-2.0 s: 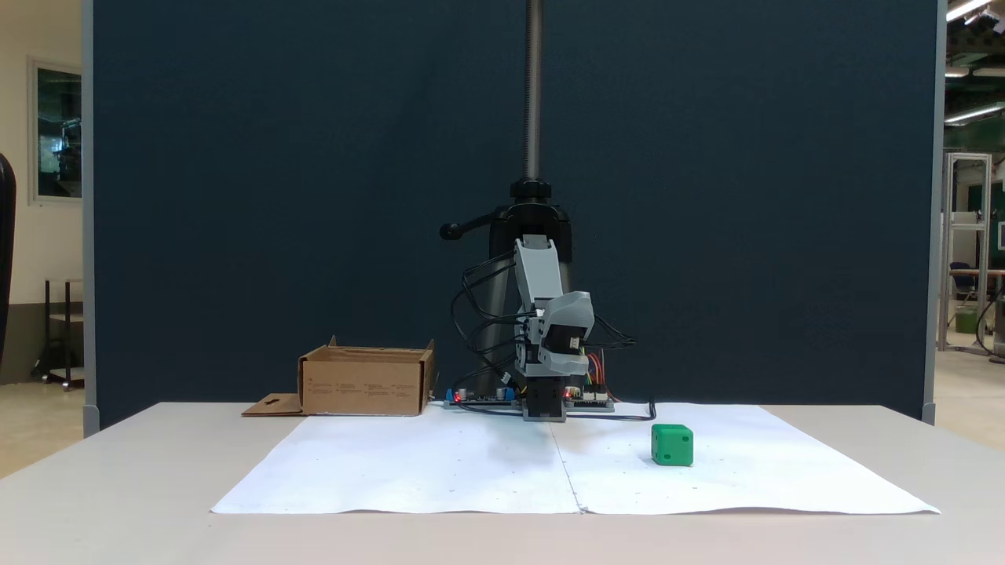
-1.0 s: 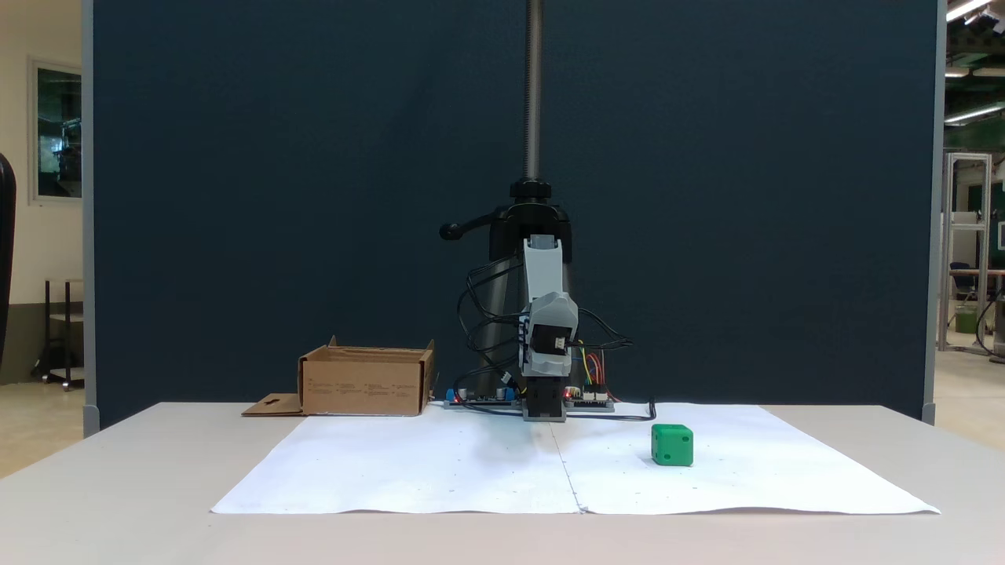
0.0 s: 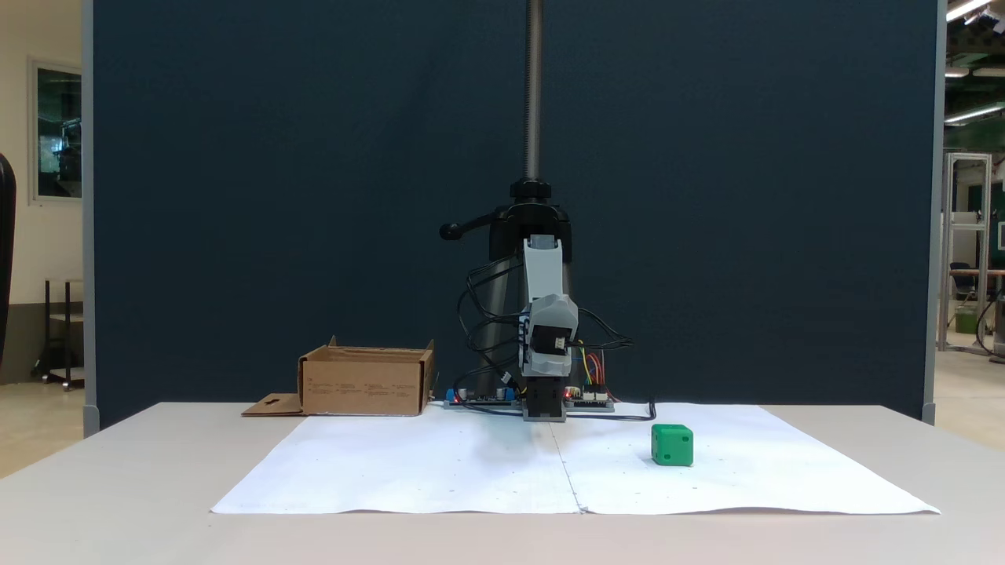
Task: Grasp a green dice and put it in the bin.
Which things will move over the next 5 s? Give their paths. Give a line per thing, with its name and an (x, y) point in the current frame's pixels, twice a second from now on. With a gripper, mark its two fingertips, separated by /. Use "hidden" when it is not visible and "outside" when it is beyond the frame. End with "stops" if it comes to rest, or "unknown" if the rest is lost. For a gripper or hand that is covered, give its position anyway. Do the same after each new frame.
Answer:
gripper: (562, 289)/(559, 337) (568, 286)/(564, 336) (568, 324)/(567, 359) (563, 365)/(570, 371) (629, 370)/(626, 371) (679, 405)/(669, 404) (695, 427)/(684, 423) (702, 444)/(690, 437) (701, 460)/(689, 451) (697, 474)/(686, 462) (692, 471)/(688, 465)

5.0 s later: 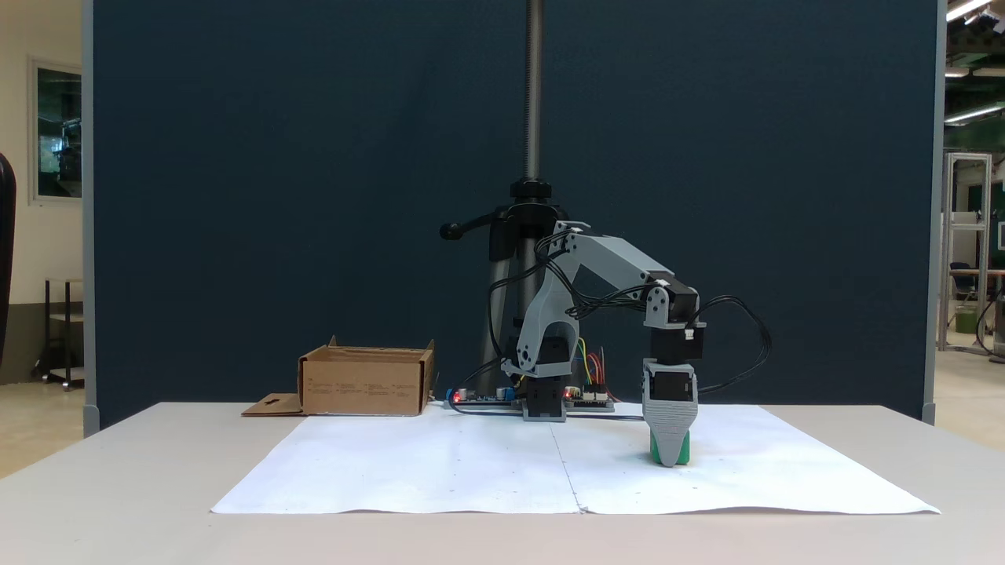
green dice: (669, 444) (622, 405) (551, 370) (464, 337) (377, 305) (358, 326) (356, 361) hidden hidden hidden hidden
gripper: (692, 471)/(688, 465) (648, 436)/(654, 435) (535, 365)/(553, 373) (405, 317)/(425, 332) (331, 286)/(348, 302) (321, 313)/(339, 325) (321, 338)/(347, 350) (309, 284)/(340, 305) (335, 229)/(365, 267) (473, 346)/(492, 376) (548, 378)/(552, 412)

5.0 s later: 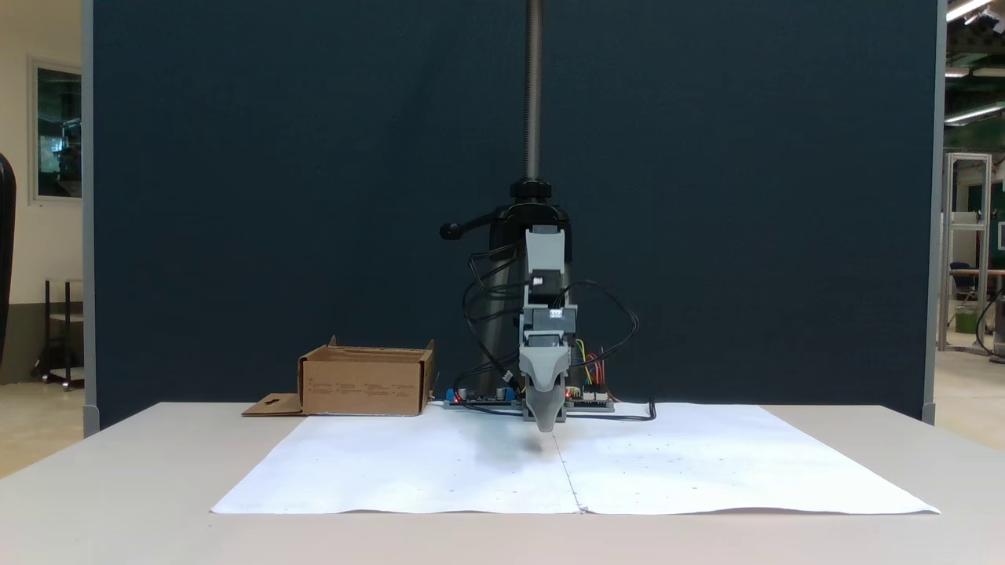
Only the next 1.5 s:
gripper: (548, 378)/(552, 412) (554, 363)/(557, 406) (556, 311)/(560, 361) (556, 303)/(560, 355)

